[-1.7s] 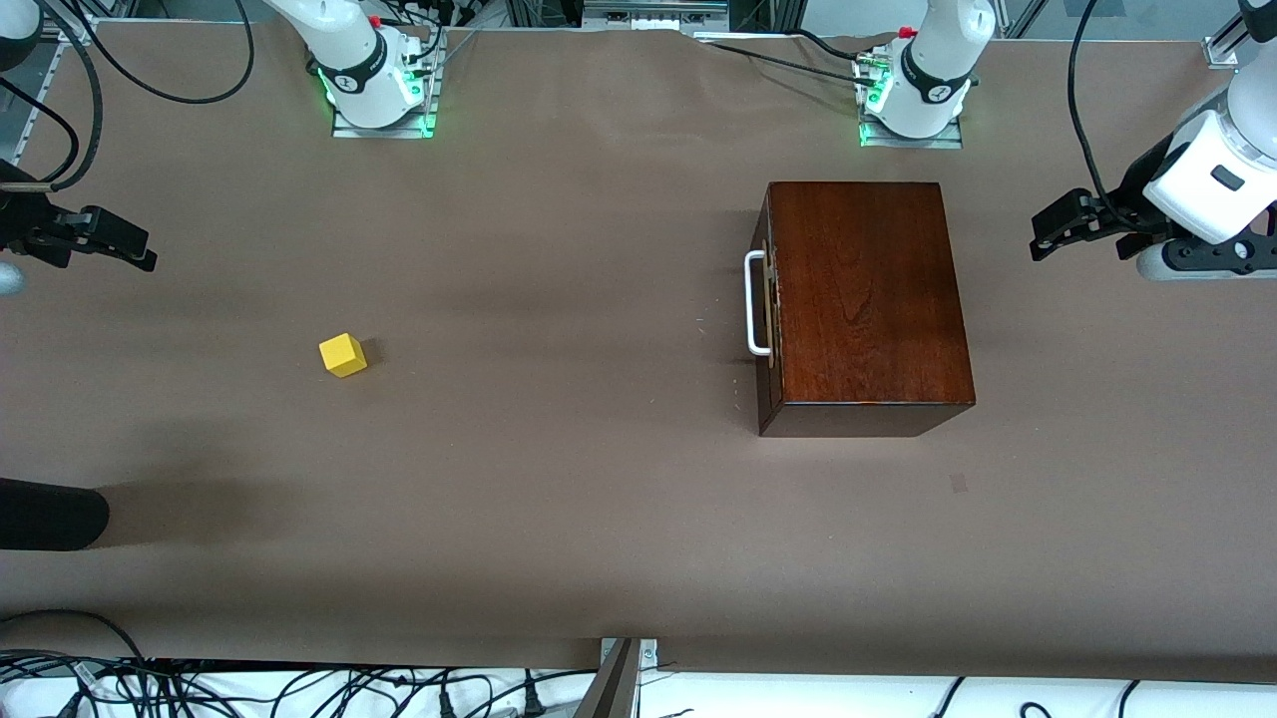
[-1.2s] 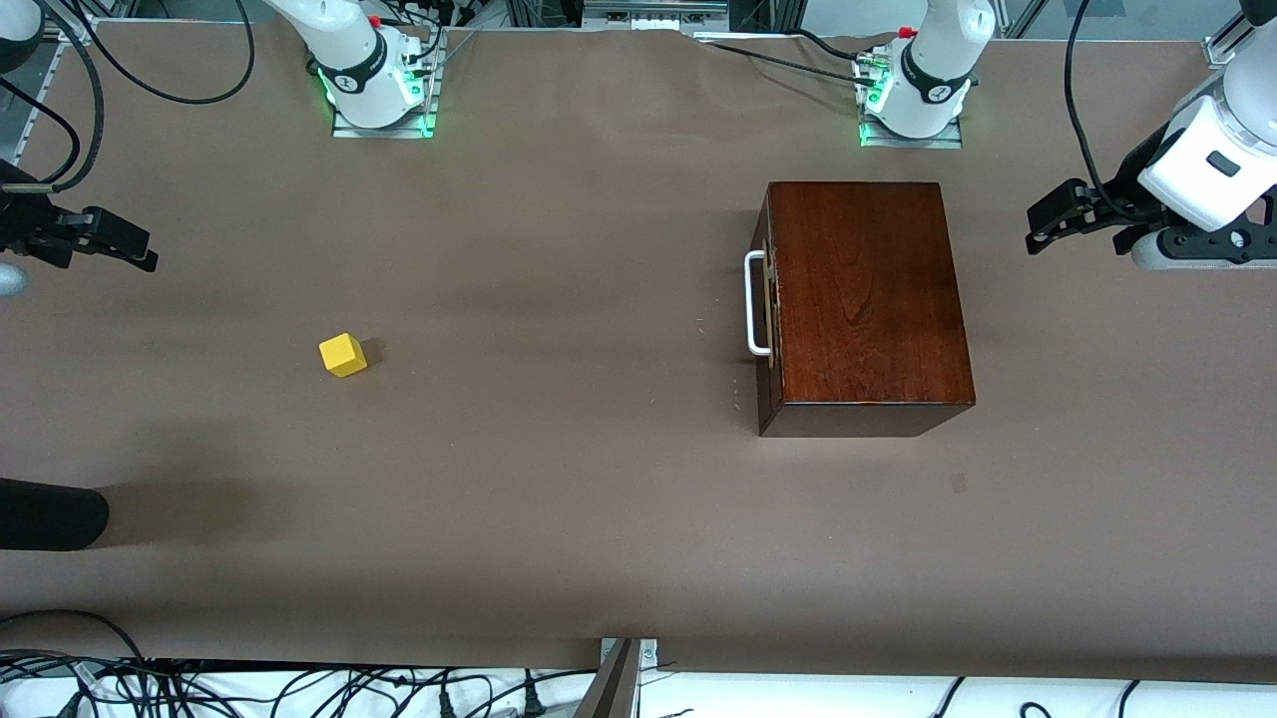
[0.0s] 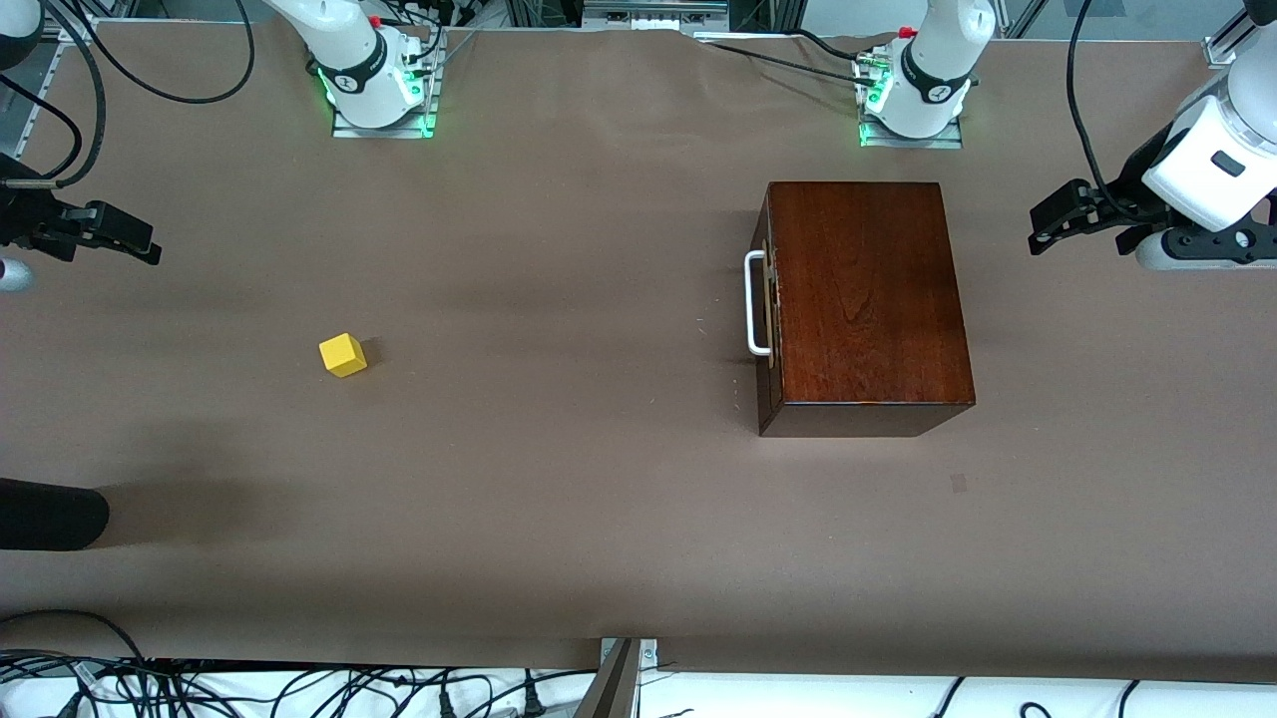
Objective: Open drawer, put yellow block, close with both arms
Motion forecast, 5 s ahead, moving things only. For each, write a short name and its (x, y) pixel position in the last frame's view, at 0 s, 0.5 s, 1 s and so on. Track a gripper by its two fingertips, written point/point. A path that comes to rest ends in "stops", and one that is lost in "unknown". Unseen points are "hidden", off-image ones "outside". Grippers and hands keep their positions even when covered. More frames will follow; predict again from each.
wooden drawer with white handle: (854, 305) (854, 305) (854, 305) (854, 305) (854, 305) (854, 305) (854, 305) (854, 305) (849, 305) (824, 305) (797, 305)
robot's left gripper: (1034, 245)/(1116, 245) (1025, 249)/(1105, 250) (947, 245)/(1027, 251) (790, 250)/(864, 254) (706, 282)/(771, 289) (676, 289)/(734, 287) (699, 304)/(755, 299) (698, 316)/(754, 309) (693, 319)/(748, 312) (662, 312)/(716, 306) (644, 315)/(697, 306)

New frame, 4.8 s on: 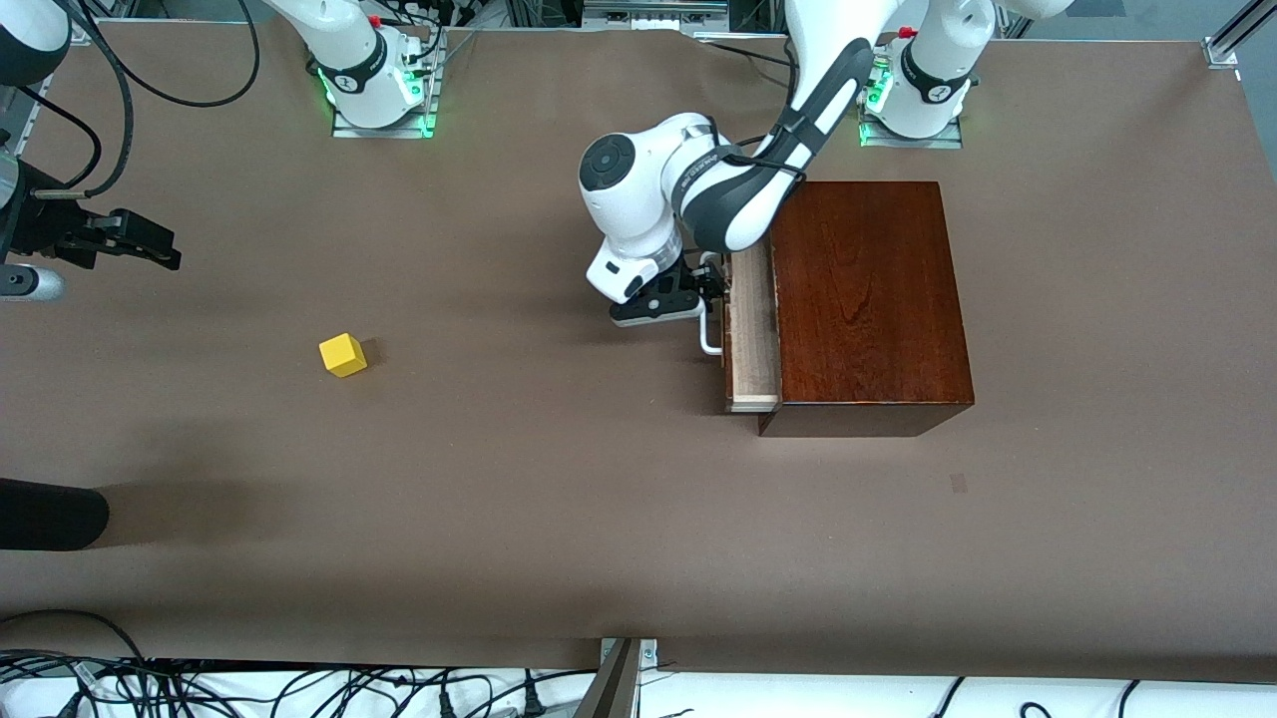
wooden drawer with white handle: (808, 305) (785, 305) (762, 305) (751, 305) stops
robot's left gripper: (652, 314)/(705, 306) (635, 316)/(688, 306) (610, 315)/(663, 306) (589, 313)/(643, 305) (595, 299)/(648, 290) (602, 283)/(656, 272) (621, 275)/(683, 260) (733, 296)/(804, 274) (904, 284)/(984, 275) (1018, 265)/(1101, 263) (1044, 250)/(1124, 250)
robot's right gripper: (98, 262)/(175, 263) (97, 263)/(175, 264) (97, 263)/(175, 264) (97, 263)/(175, 264) (125, 283)/(202, 279) (174, 322)/(244, 304) (228, 348)/(288, 322) (272, 359)/(325, 333) (295, 372)/(346, 346) (309, 381)/(358, 355) (315, 378)/(362, 351)

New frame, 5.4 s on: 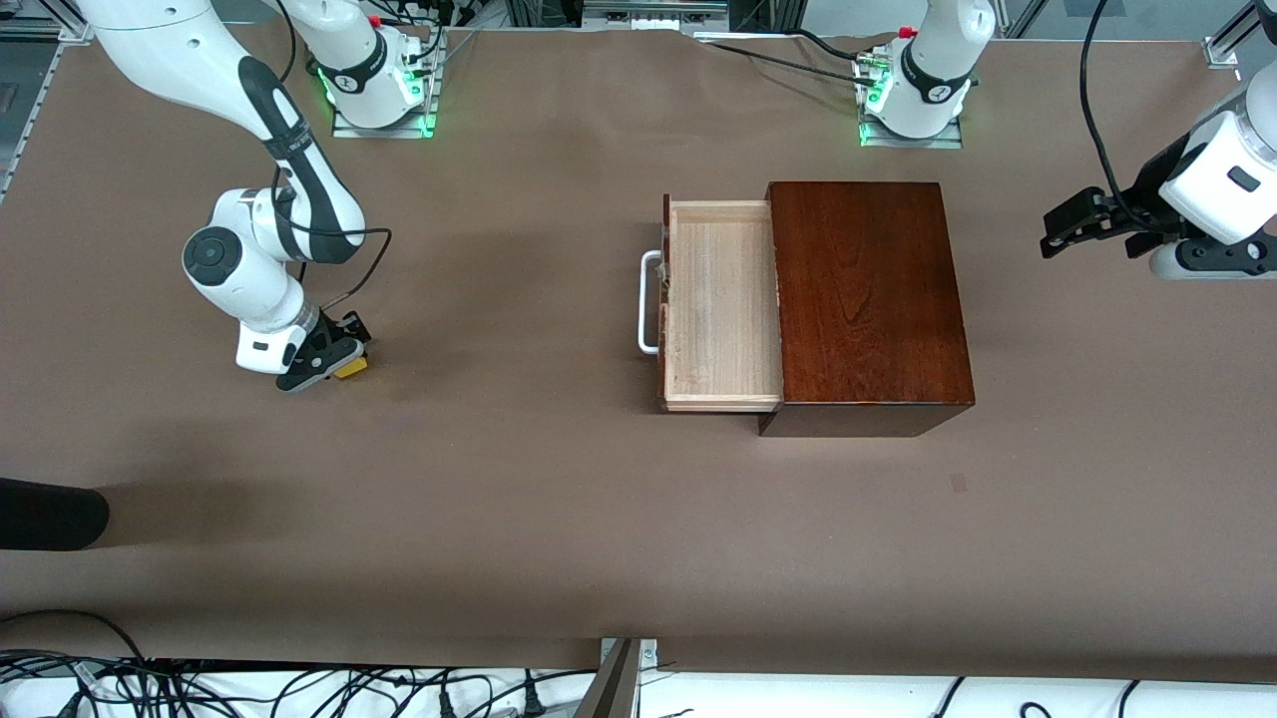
yellow block: (345, 357) (347, 359) (371, 344) (396, 329) (449, 302) (545, 258) (627, 242) (676, 263) (704, 281) (707, 287) (711, 291)
robot's left gripper: (1046, 248)/(1126, 248) (1050, 255)/(1130, 255) (1063, 265)/(1144, 264) (1061, 283)/(1141, 282) (1060, 285)/(1140, 284) stops
robot's right gripper: (323, 375)/(361, 353) (334, 373)/(361, 357) (312, 369)/(343, 350) (343, 354)/(376, 332) (437, 319)/(469, 292) (530, 273)/(561, 246) (618, 256)/(644, 226) (673, 282)/(693, 252) (698, 308)/(712, 278) (709, 311)/(720, 282) (715, 309)/(725, 281)

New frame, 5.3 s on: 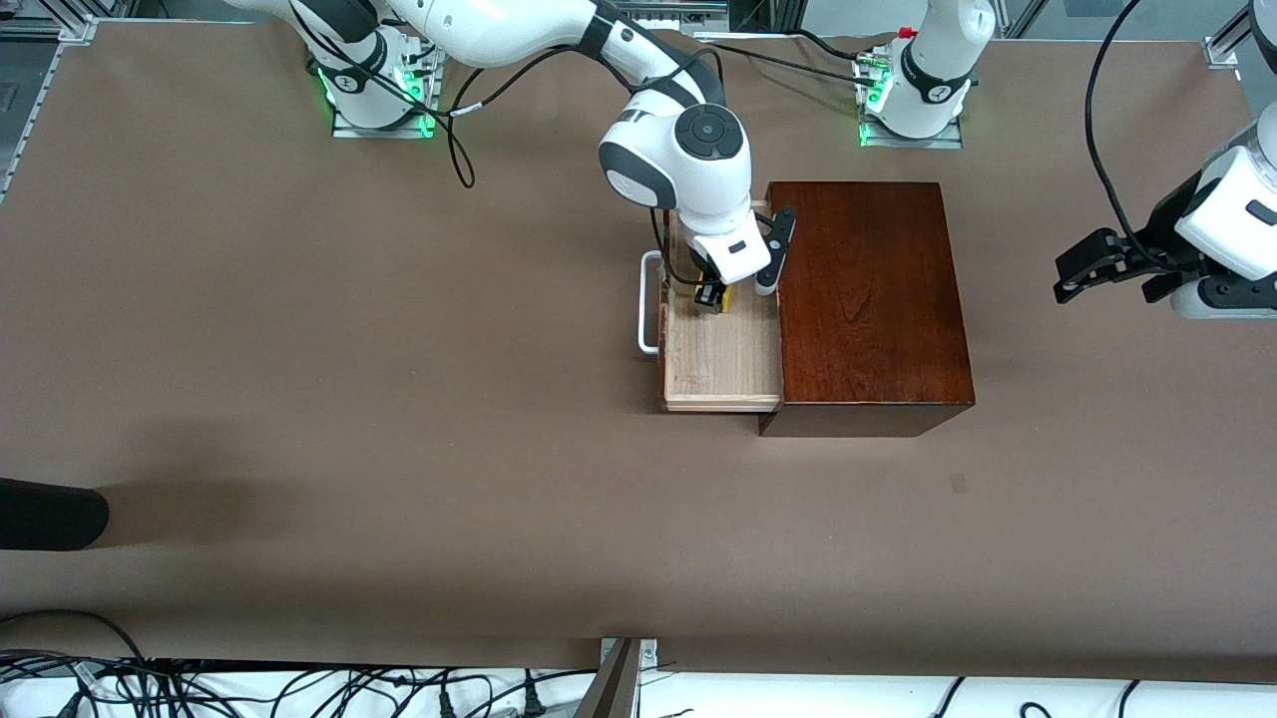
robot's left gripper: (1060, 294)/(1143, 293) (1059, 295)/(1141, 294) (1061, 296)/(1143, 295) (1063, 296)/(1145, 295) (1054, 298)/(1136, 298) (977, 284)/(1059, 290) (801, 255)/(876, 246) (662, 259)/(722, 232) (591, 281)/(636, 249) (600, 286)/(609, 280) (622, 304)/(623, 303)
robot's right gripper: (716, 309)/(725, 281) (713, 309)/(723, 281) (703, 313)/(720, 267) (688, 297)/(709, 247) (569, 340)/(608, 287) (424, 375)/(480, 328) (310, 373)/(378, 336) (227, 328)/(303, 311) (107, 292)/(185, 295) (87, 281)/(165, 287) (99, 284)/(175, 290)

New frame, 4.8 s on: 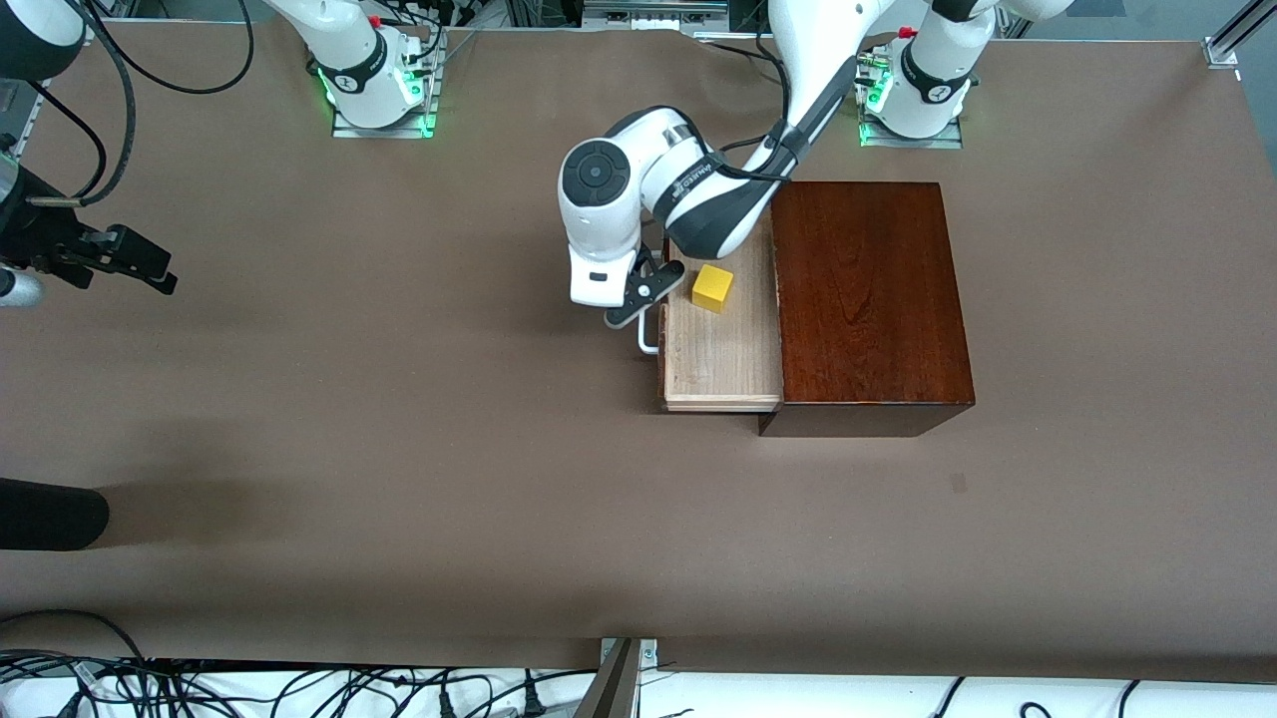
yellow block: (712, 287) (716, 289) (746, 291) (775, 291) hidden hidden hidden hidden hidden hidden hidden
wooden drawer with white handle: (748, 305) (752, 305) (787, 307) (821, 307) (849, 306) stops
robot's left gripper: (611, 291)/(612, 291) (631, 308)/(632, 307) (666, 312)/(667, 311) (693, 319)/(693, 319) (740, 338)/(740, 338) (726, 333)/(738, 325) (750, 323)/(811, 300) (889, 290)/(963, 281) (999, 253)/(1077, 260) (1012, 253)/(1090, 260) (1028, 254)/(1107, 258)

